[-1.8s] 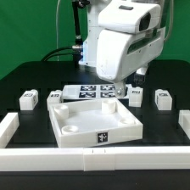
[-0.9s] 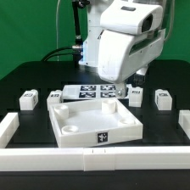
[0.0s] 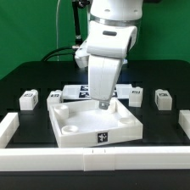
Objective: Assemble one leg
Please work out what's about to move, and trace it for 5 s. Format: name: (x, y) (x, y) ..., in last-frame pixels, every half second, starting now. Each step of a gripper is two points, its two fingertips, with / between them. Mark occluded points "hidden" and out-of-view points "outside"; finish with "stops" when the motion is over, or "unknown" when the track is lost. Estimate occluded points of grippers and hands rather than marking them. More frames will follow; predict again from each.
white square tabletop: (93, 122) (93, 122) (93, 122) (93, 122) (92, 121) (88, 121) (92, 123) (132, 127) (143, 128) stops
gripper: (104, 106)/(110, 90) (89, 99)/(89, 86) (85, 101)/(86, 87) (80, 113)/(80, 98) (80, 108)/(80, 102) (79, 106)/(79, 104) (86, 107)/(86, 106) (120, 111)/(120, 109) (130, 112)/(130, 110) (130, 117)/(128, 106) (131, 119)/(127, 104)

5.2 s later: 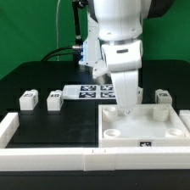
white table leg: (163, 100) (163, 100) (163, 100) (163, 100) (163, 100) (163, 100) (163, 100) (163, 100) (163, 100) (171, 99) (171, 94)
gripper: (129, 114)/(126, 100) (125, 94)/(126, 82) (119, 97)/(133, 86) (131, 94)/(155, 88) (149, 92)/(175, 87) (150, 90)/(175, 85) (152, 87)/(177, 83) (154, 94)/(179, 90) (154, 99)/(179, 94) (161, 97)/(172, 95) (161, 92)/(172, 90)

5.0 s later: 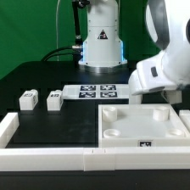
white table leg: (171, 94) (174, 86) (175, 78) (170, 70) (169, 70) (172, 77) (174, 84) (181, 103) (181, 108) (180, 109) (180, 112)
gripper: (161, 92)/(172, 90) (162, 72)/(174, 69) (164, 78)/(176, 76) (157, 75)/(170, 73) (155, 77)/(168, 75) (161, 89)/(175, 87) (163, 99)/(177, 96) (172, 117)/(186, 114) (169, 120)/(183, 117) (170, 122)/(184, 119) (169, 124)/(183, 121)

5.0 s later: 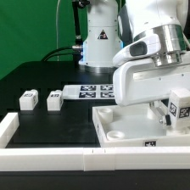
white square tabletop: (140, 128) (140, 128) (140, 128) (140, 128) (140, 128) (140, 128) (140, 128) (144, 128) (147, 128) (149, 129) (149, 129)
white table leg: (180, 112) (180, 113) (180, 113) (180, 113) (180, 113) (180, 113) (180, 113) (180, 113) (181, 114) (182, 114) (183, 115)
gripper: (169, 124)/(183, 121) (161, 126)/outside (158, 112)/outside (160, 107)/outside (168, 114)/outside (165, 118)/outside (174, 115)/(188, 110) (175, 114)/outside (174, 112)/outside (180, 111)/outside (175, 108)/outside

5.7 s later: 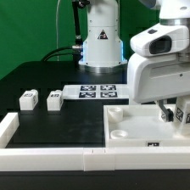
gripper: (172, 119)/outside (174, 120)/outside (178, 119)/outside (174, 117)/outside (180, 116)/outside (179, 114)/outside (171, 118)/outside (172, 125)/outside (178, 124)/outside (178, 123)/outside (176, 121)/outside

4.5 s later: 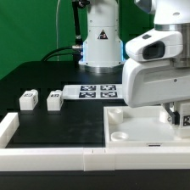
gripper: (178, 123)/outside (176, 121)/outside (177, 120)/(188, 125) (177, 117)/outside (167, 118)/outside (166, 120)/outside (174, 120)/outside (176, 119)/outside (177, 116)/outside (182, 116)/outside (173, 113)/outside

